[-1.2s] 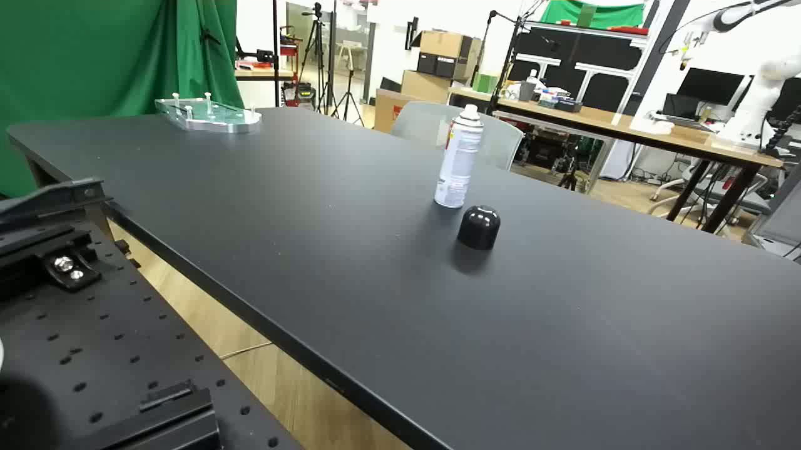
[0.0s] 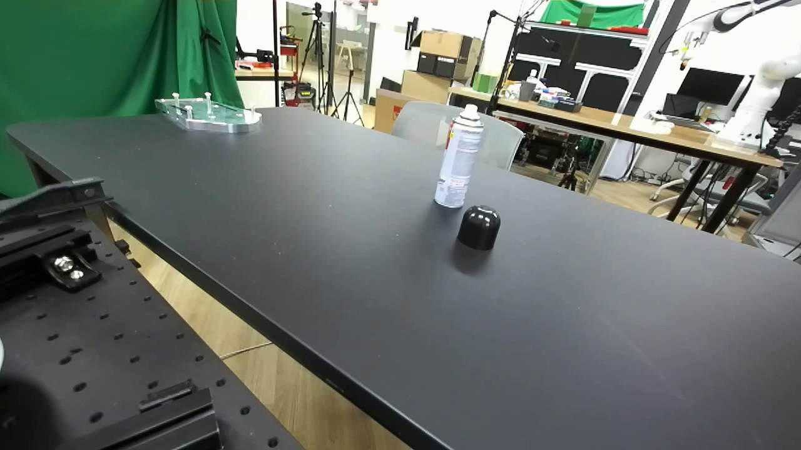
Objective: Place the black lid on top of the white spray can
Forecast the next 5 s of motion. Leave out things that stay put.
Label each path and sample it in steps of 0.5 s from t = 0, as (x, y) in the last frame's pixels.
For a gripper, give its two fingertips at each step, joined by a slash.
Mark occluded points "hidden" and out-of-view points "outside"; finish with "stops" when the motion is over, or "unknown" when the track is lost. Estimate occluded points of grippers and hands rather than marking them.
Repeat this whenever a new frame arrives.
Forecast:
gripper: outside outside (513, 21)/(421, 9) (546, 80)/(460, 71) (554, 142)/(480, 137) (547, 163)/(477, 157) (509, 198)/(446, 185) (521, 212)/(458, 198) (524, 217)/(464, 204) (515, 227)/(456, 212) (506, 233)/(460, 221)

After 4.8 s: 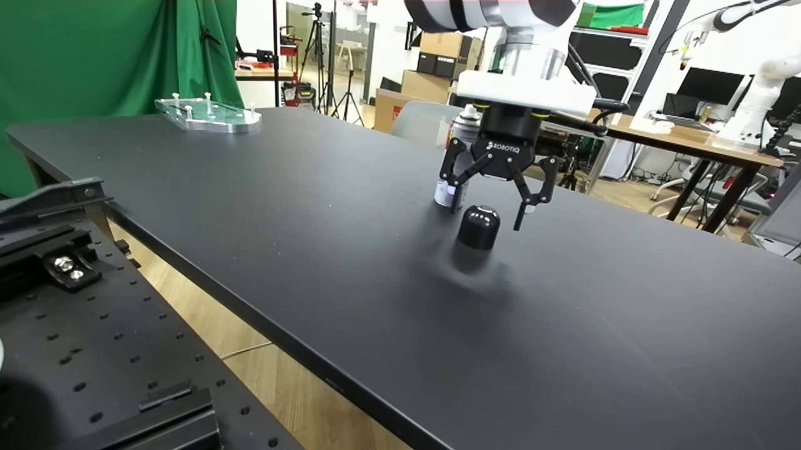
black lid: (479, 228) (486, 211) (493, 194) (494, 151) (494, 105) (493, 59) (487, 77) (482, 93) (478, 100) (475, 103) (471, 106)
gripper: (513, 230)/(456, 215) (500, 233)/(465, 224) (511, 202)/(474, 195) (528, 126)/(488, 123) (519, 53)/(478, 53) (514, 57)/(475, 56) (505, 80)/(470, 78) (499, 96)/(465, 92) (496, 104)/(463, 100) (491, 107)/(459, 103) (491, 107)/(452, 102)

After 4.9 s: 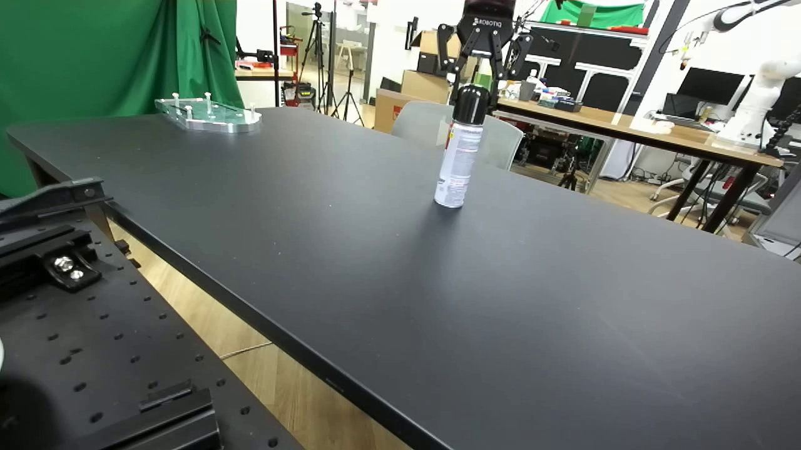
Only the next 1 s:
gripper: (488, 108)/(455, 103) (501, 98)/(447, 91) (499, 78)/(443, 70)

